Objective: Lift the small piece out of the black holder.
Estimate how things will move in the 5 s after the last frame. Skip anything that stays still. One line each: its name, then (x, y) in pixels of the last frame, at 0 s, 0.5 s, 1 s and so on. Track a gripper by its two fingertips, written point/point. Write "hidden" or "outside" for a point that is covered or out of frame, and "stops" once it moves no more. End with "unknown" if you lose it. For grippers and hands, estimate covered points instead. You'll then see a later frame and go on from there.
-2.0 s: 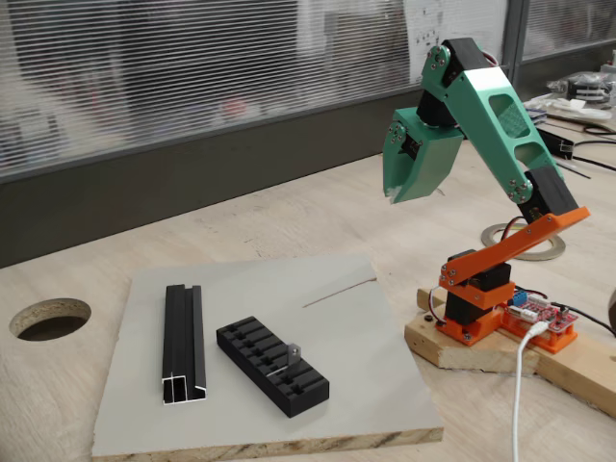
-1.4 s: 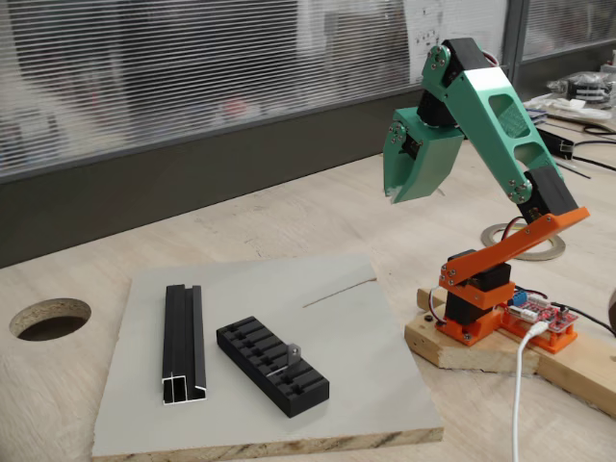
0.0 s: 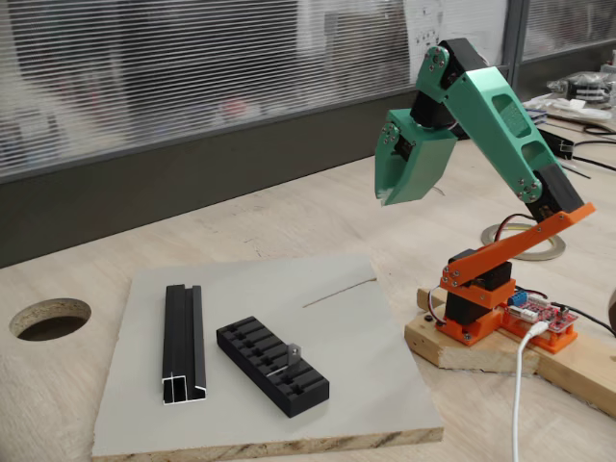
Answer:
gripper: (416, 215)/(415, 214) (406, 222)/(405, 221) (396, 232)/(395, 231) (396, 255)/(395, 254) (397, 265)/(396, 264) (351, 294)/(350, 293) (345, 307)/(344, 306) (381, 340)/(380, 339) (378, 361)/(376, 359) (373, 367)/(361, 352) (345, 365)/(336, 350)

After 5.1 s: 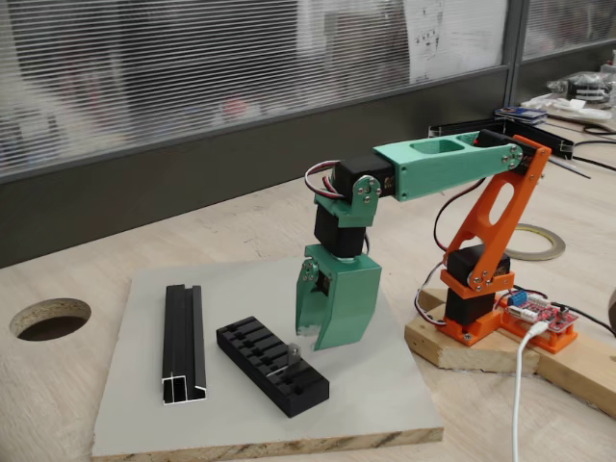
gripper: (344, 365)/(335, 350) (338, 355)/(329, 340) (340, 358)/(330, 343) (335, 363)/(326, 348) (320, 365)/(312, 350) (320, 365)/(312, 350) (320, 365)/(312, 350) (327, 374)/(316, 359) (332, 382)/(320, 367) stops

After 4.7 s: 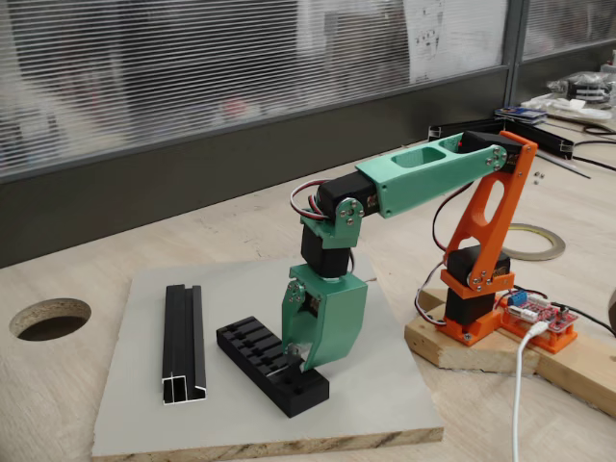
small metal L-bracket: (287, 363) (287, 363) (292, 370) (294, 371) (291, 364) (286, 354) (281, 338) (276, 309) (272, 263) (272, 249) (269, 227)
black slotted holder: (272, 366) (272, 366) (281, 372) (283, 373) (279, 367) stops
gripper: (332, 382)/(320, 367) (332, 382)/(320, 367) (332, 382)/(326, 373) (332, 381)/(328, 376) (325, 369)/(325, 368) (324, 368)/(324, 367) (316, 351)/(315, 350) (307, 325)/(307, 324) (298, 278)/(298, 277) (299, 266)/(298, 265) (291, 245)/(291, 244)

